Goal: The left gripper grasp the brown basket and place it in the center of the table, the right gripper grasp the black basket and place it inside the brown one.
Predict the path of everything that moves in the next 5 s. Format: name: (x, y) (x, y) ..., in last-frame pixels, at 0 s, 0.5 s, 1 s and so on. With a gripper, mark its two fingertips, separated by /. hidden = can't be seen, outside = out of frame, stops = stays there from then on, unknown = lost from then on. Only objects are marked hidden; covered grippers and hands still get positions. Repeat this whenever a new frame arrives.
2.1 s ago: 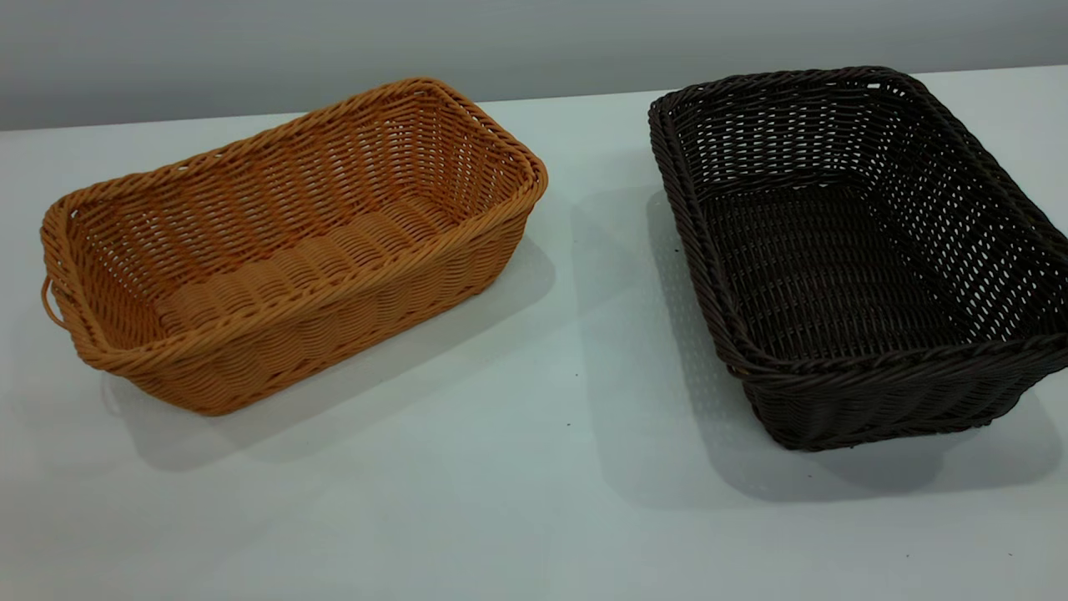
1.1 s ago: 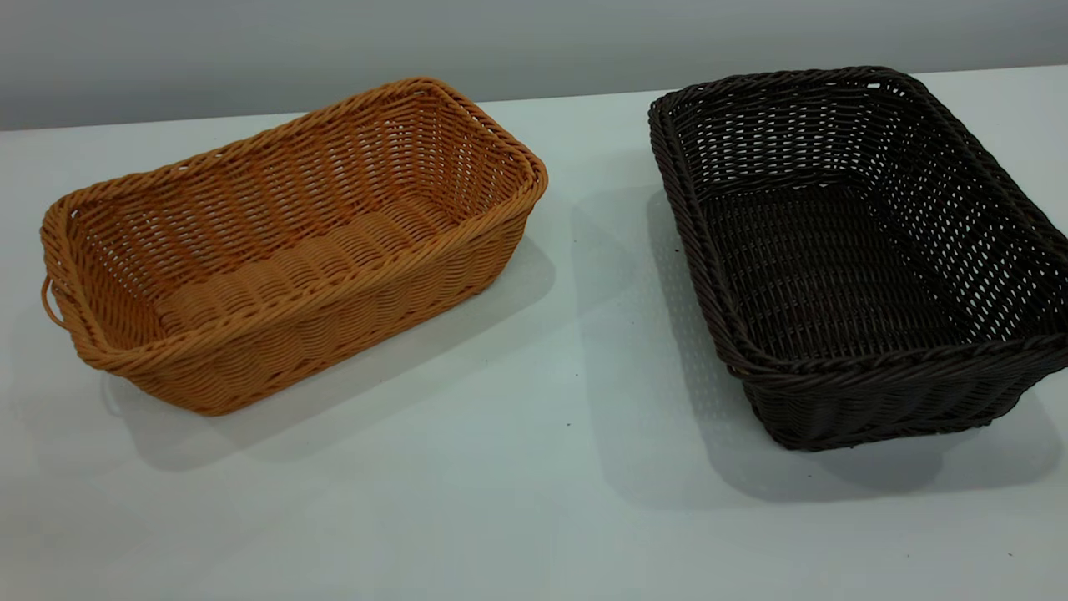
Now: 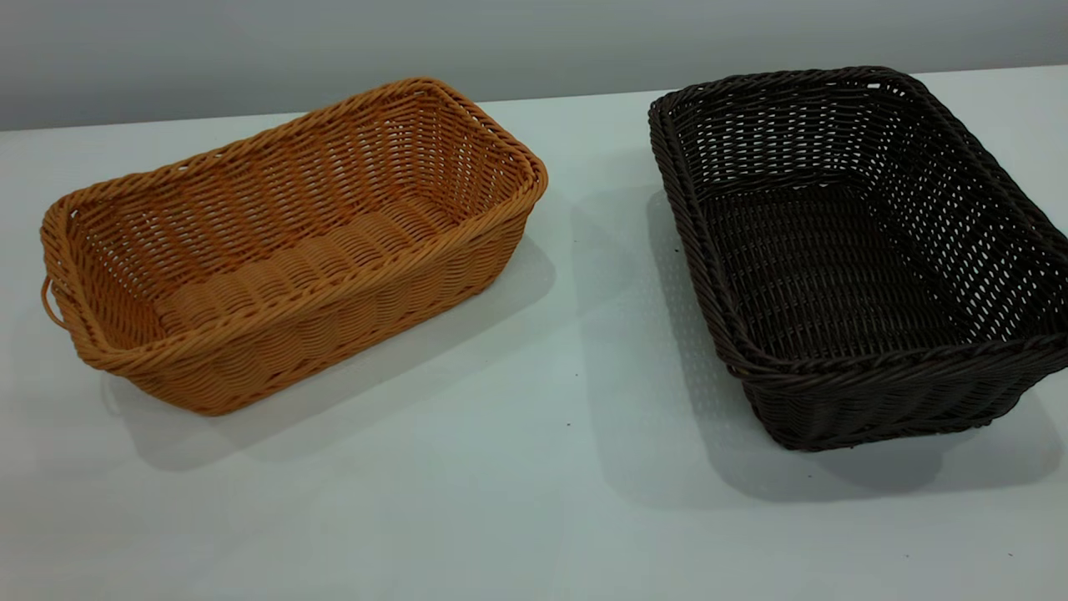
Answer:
brown wicker basket: (300, 247) (300, 247) (300, 247) (300, 247) (300, 247) (300, 247) (300, 247) (304, 245) (319, 244) (360, 269) (393, 279)
robot's left gripper: outside outside outside outside (127, 201)/(170, 239) (228, 299)/(262, 342) (276, 289)/(305, 334) (350, 313)/(367, 346) (348, 334)/(351, 345) (340, 392)/(338, 405) (411, 413)/(409, 427)

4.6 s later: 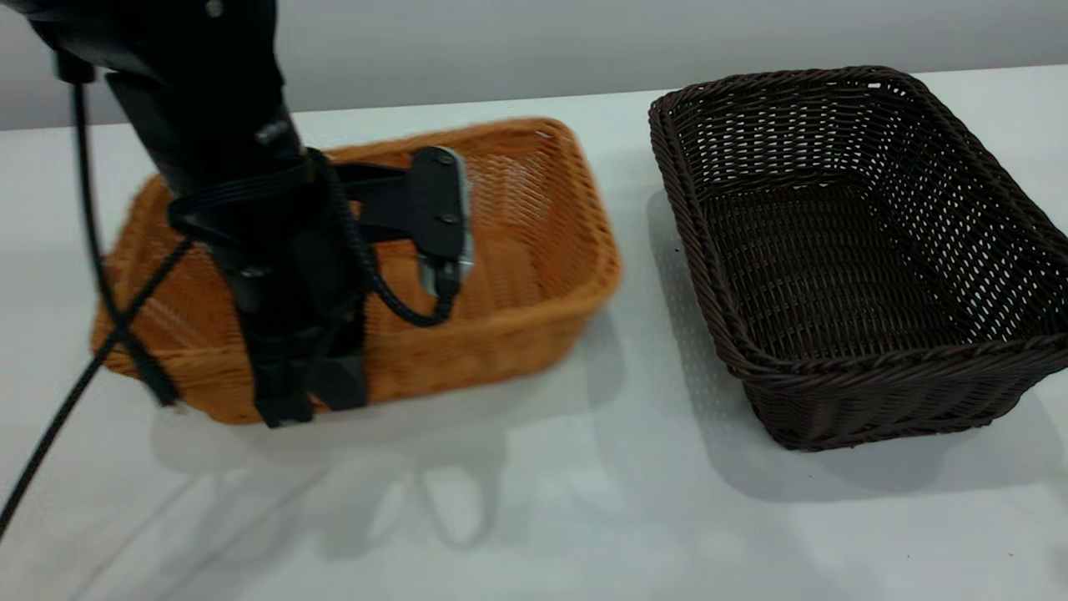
brown wicker basket: (365, 272) (396, 280) (427, 289) (458, 297) (449, 297) (438, 297) stops
black wicker basket: (859, 255) (870, 255) (881, 255) stops
robot's left gripper: (356, 397)/(354, 410) (412, 412)/(410, 426) (432, 400)/(430, 414) (437, 421)/(434, 435) (417, 405)/(412, 441) (418, 354)/(418, 409) (349, 281)/(348, 341) (288, 12)/(308, 70) outside/(289, 18) outside/(305, 12) outside/(304, 13)
robot's right gripper: outside outside outside outside outside outside outside outside outside (1062, 226)/outside (991, 340)/(1035, 422)

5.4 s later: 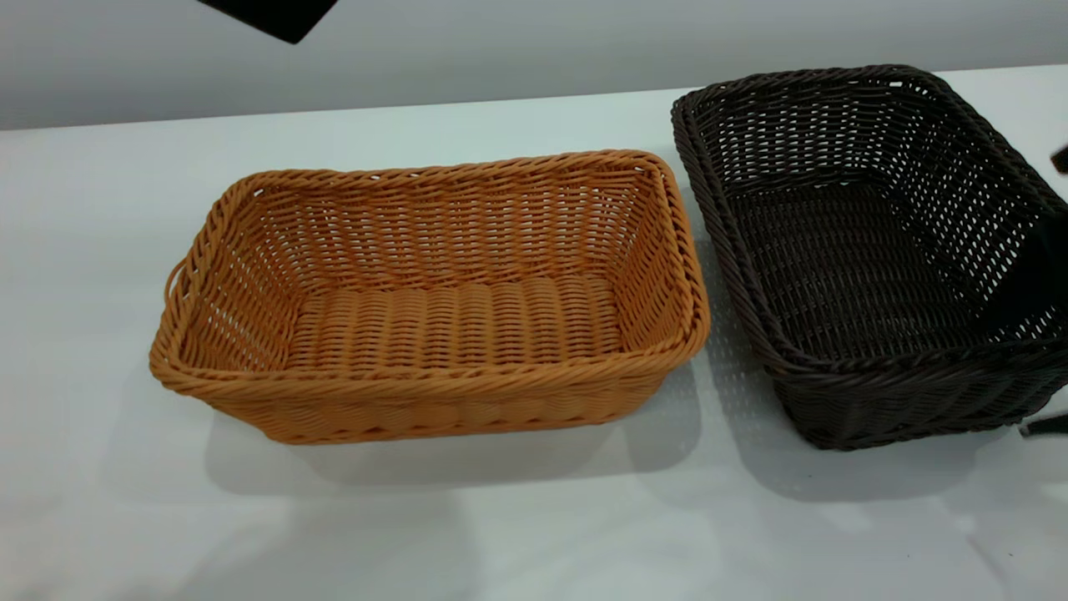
black wicker basket: (888, 254) (889, 255) (886, 255) (879, 250) (893, 234) (941, 144) (1010, 103) (930, 103) (850, 103) (694, 117) (510, 130)
robot's left gripper: outside/(305, 13) outside/(304, 14) outside/(301, 21) outside/(296, 31) outside/(293, 35) outside/(292, 36) outside outside outside outside outside
robot's right gripper: (997, 347)/(1037, 427) (951, 368)/(994, 442) (914, 381)/(955, 447) (903, 391)/(929, 435) (911, 344)/(933, 385) (959, 254)/(983, 296) outside outside outside (955, 202)/(999, 220) (769, 145)/(809, 158)

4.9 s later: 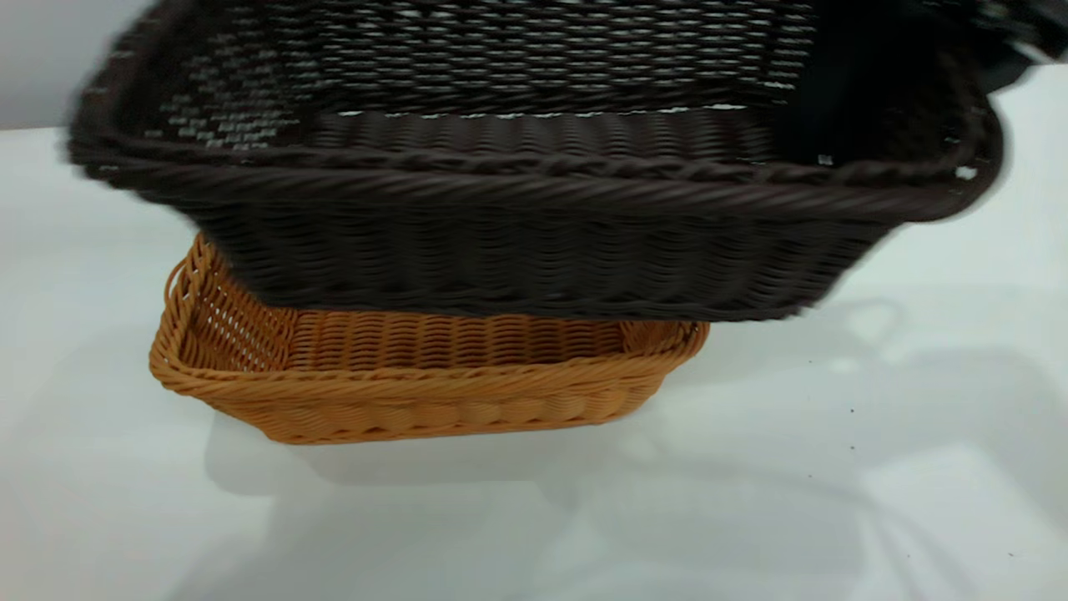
brown wicker basket: (437, 297) (437, 297) (437, 297) (437, 297) (437, 297) (436, 297) (433, 297) (428, 296) (420, 286) stops
black wicker basket: (537, 134) (431, 123) (385, 150) (393, 190) (399, 201) (403, 221) (408, 233) (415, 246) (413, 234) stops
robot's right gripper: (806, 154)/(847, 167) (697, 135)/(737, 148) (633, 166)/(671, 177) (628, 192)/(663, 198) (622, 209)/(657, 215) (617, 233)/(651, 238) (619, 237)/(653, 242) (600, 237)/(664, 246) (596, 161)/(662, 172) (628, 165)/(694, 169) (643, 142)/(710, 144)

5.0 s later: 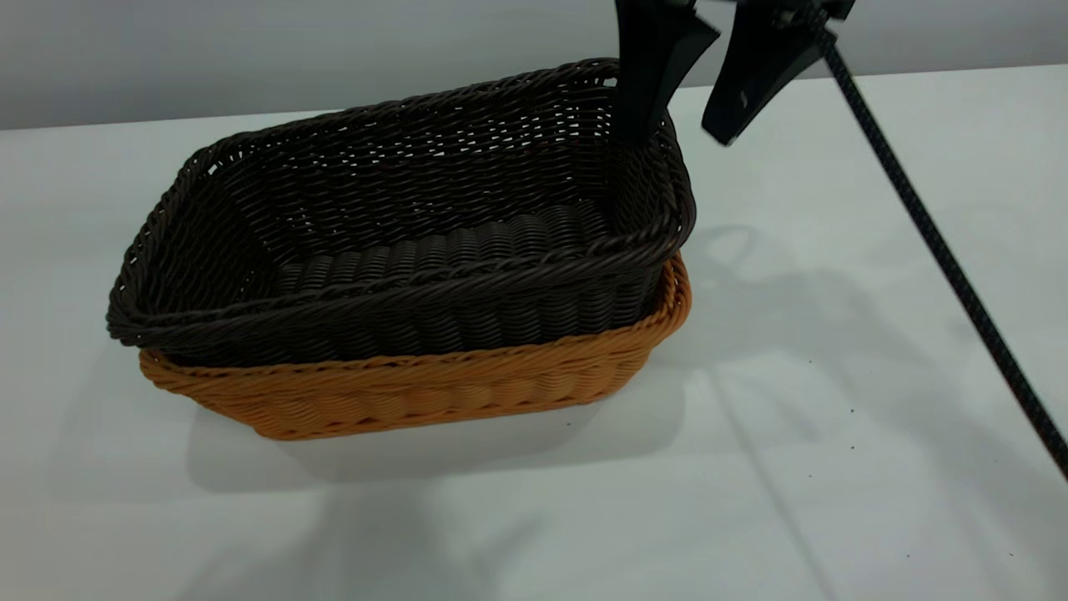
robot's right gripper: (647, 137)/(714, 138) outside outside outside stops

